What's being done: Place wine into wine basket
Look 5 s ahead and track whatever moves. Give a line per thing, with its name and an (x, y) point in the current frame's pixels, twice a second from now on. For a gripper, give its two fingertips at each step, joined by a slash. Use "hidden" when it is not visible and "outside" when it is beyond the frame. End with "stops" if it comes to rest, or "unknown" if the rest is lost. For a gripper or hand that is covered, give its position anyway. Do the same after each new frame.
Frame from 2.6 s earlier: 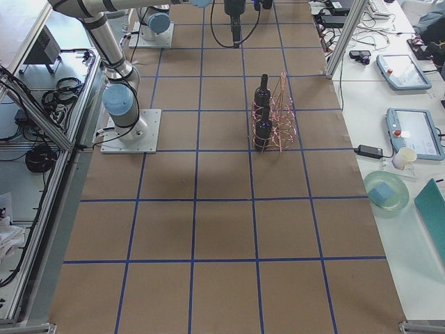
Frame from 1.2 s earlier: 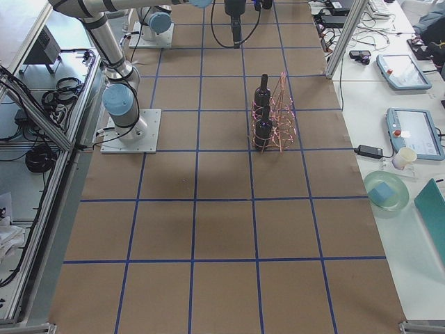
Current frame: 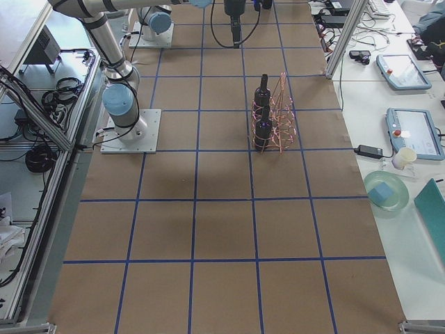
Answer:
dark wine bottle: (268, 1) (264, 3) (260, 6) (255, 10) (243, 23) (236, 30) (235, 32) (234, 34) stops
robot's left gripper: outside outside outside outside (243, 3)/(244, 6) (239, 11)/(241, 15) (237, 15)/(238, 18) (237, 16)/(238, 20) (237, 9)/(240, 18) outside outside
robot's right gripper: (236, 36)/(237, 49) (236, 36)/(237, 49) (236, 36)/(237, 49) (236, 36)/(237, 49) (236, 36)/(237, 49) (236, 36)/(237, 50) (236, 36)/(237, 49) (236, 36)/(237, 49) (236, 36)/(236, 49) (237, 32)/(235, 45) (238, 15)/(235, 26)

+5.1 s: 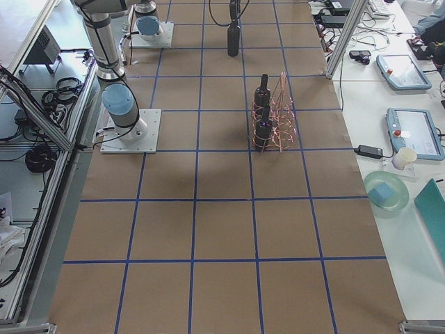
robot's right gripper: (237, 11)/(234, 23) (233, 7)/(228, 18) (232, 11)/(227, 21) (234, 14)/(230, 24) (236, 18)/(232, 27) (237, 18)/(234, 27) (236, 18)/(234, 26) (235, 19)/(233, 25) (235, 19)/(233, 23) (239, 14)/(237, 19) (244, 15)/(242, 19)

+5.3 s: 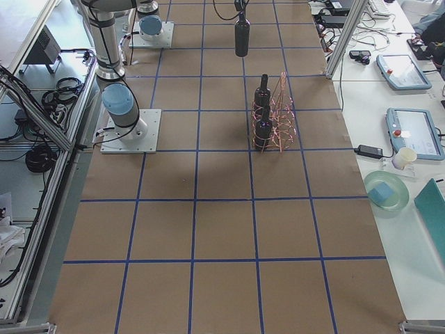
dark wine bottle: (242, 33) (234, 43) (234, 54) (242, 65) (257, 77) (271, 89) (269, 92) (267, 95) (268, 96) (269, 97) (269, 100)
robot's right gripper: (243, 18)/(242, 23) (236, 23)/(235, 28) (234, 29)/(234, 33) (243, 44)/(243, 49) (263, 58)/(264, 63) (274, 69)/(275, 75) (273, 75)/(274, 81) (271, 76)/(272, 82) stops

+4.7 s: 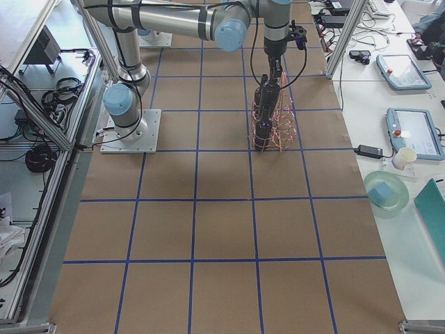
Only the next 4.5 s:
dark wine bottle: (270, 97) (269, 102) (268, 106) (268, 110) (267, 112) stops
robot's right gripper: (273, 77)/(274, 83) (272, 81)/(274, 87) (272, 86)/(274, 92) (271, 91)/(272, 97) (269, 94)/(270, 100) (270, 90)/(273, 102) (265, 65)/(267, 82) (247, 37)/(246, 51) (243, 35)/(244, 48) (241, 35)/(242, 48)

